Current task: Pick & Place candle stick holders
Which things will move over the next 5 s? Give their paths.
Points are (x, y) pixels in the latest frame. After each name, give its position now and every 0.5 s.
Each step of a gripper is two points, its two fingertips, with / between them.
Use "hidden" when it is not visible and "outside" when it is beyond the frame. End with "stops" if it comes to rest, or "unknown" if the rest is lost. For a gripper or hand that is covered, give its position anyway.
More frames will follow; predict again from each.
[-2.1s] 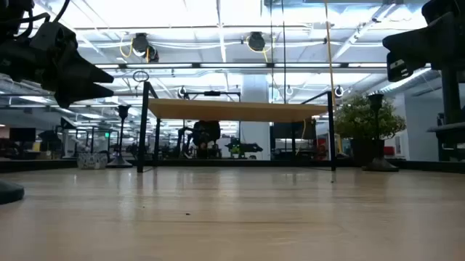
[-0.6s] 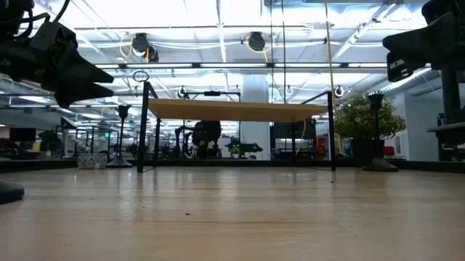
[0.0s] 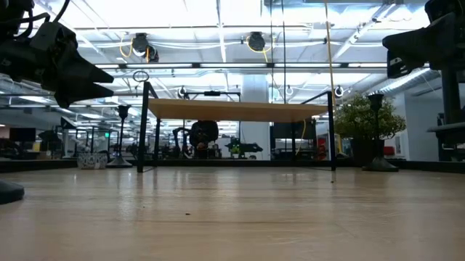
robot's left gripper: (114, 92)/(113, 79) (114, 92)/(113, 79) (115, 91)/(113, 80) (115, 91)/(113, 80) (115, 89)/(115, 75) (117, 83)/(116, 69) stops
robot's right gripper: (384, 45)/(384, 45) (384, 43)/(384, 43) outside outside outside outside outside (309, 18)/(309, 18) (347, 46)/(347, 46) (366, 57)/(376, 59) (375, 79)/(388, 78)

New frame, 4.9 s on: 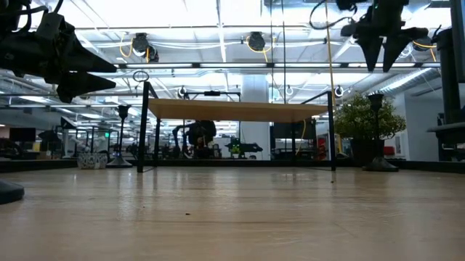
black candlestick holder: (378, 133) (378, 133) (378, 133) (376, 133) (375, 129) (379, 97) (360, 79) (281, 50) (244, 36) (235, 32) (234, 32)
robot's left gripper: (117, 83)/(116, 68) (117, 83)/(116, 68) (117, 83)/(116, 68) (117, 83)/(116, 69) (119, 69)/(117, 53) (118, 33)/(112, 14) (131, 12)/outside outside outside (252, 18)/outside (264, 22)/(264, 0)
robot's right gripper: (373, 74)/(386, 74) (376, 92)/(389, 91) (374, 108)/(387, 108) (375, 109)/(376, 109) (375, 101)/(375, 101) (382, 68)/(383, 68) (358, 43)/(358, 43) (293, 20)/(294, 21) (273, 2)/(273, 3) stops

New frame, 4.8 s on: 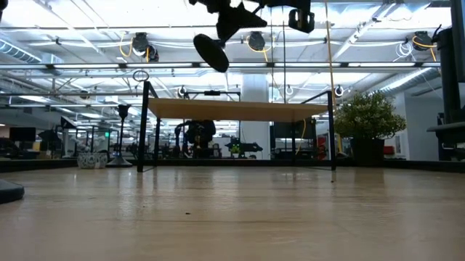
black candlestick holder: (233, 32) (235, 32) (235, 36) (238, 40) (236, 46) (225, 53) (211, 54) (197, 54) (189, 61) (186, 67) (184, 73)
robot's left gripper: (264, 22)/outside (263, 23)/(265, 2) (263, 30)/(266, 15) (260, 30)/(261, 27) (260, 32)/(260, 31) (243, 54)/(243, 53) (210, 28)/(210, 28) (206, 46)/(207, 46) (193, 58)/(193, 58) (190, 55)/(191, 55) (189, 63)/(190, 63)
robot's right gripper: (270, 3)/(270, 4) (271, 2)/(271, 3) (271, 6)/(271, 7) (272, 10)/(272, 11) (272, 7)/(273, 16) outside/(281, 14) outside/(291, 4) outside/(289, 5) (290, 3)/(291, 14) (310, 13)/(311, 22) (323, 10)/(322, 20)

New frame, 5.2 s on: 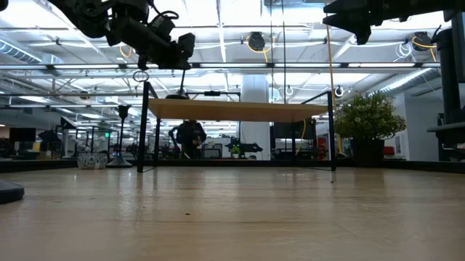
robot's left gripper: (189, 65)/(190, 65) (188, 73)/(190, 72) (187, 77)/(189, 77) (183, 79)/(191, 78) (176, 75)/(189, 72) (163, 65)/(177, 61) (127, 62)/(143, 60) (117, 75)/(134, 75) (105, 98)/(124, 98) (107, 104)/(126, 104) (110, 115)/(127, 116)

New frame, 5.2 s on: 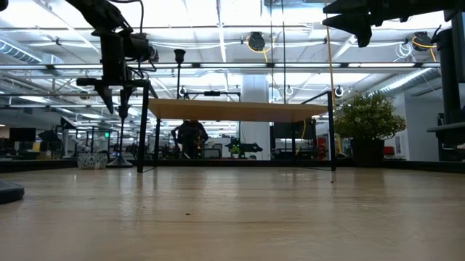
black candlestick holder: (121, 136) (120, 136) (116, 128) (116, 99) (117, 70) (117, 43) (160, 16) (196, 10) (222, 13) (234, 15) (237, 16)
robot's left gripper: (112, 116)/(121, 116) (117, 116)/(118, 116) (119, 101)/(120, 101) (123, 68)/(123, 68) (103, 42)/(103, 42) (95, 13)/(95, 12) outside outside outside outside outside
robot's right gripper: (323, 11)/(322, 22) (323, 11)/(322, 22) (323, 11)/(322, 22) (323, 2)/(322, 13) outside/(315, 6) outside/(295, 3) outside/(257, 4) outside/(225, 7) outside/(218, 4) outside/(219, 5) outside

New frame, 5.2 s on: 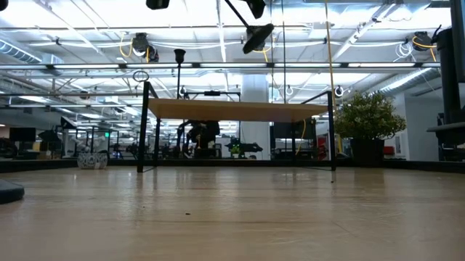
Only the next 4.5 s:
black candlestick holder: (238, 16) (233, 18) (227, 17) hidden hidden hidden hidden hidden hidden hidden
robot's left gripper: outside outside outside outside outside (100, 16)/(99, 12) (63, 55)/(54, 45) (9, 106)/outside outside (6, 153)/outside

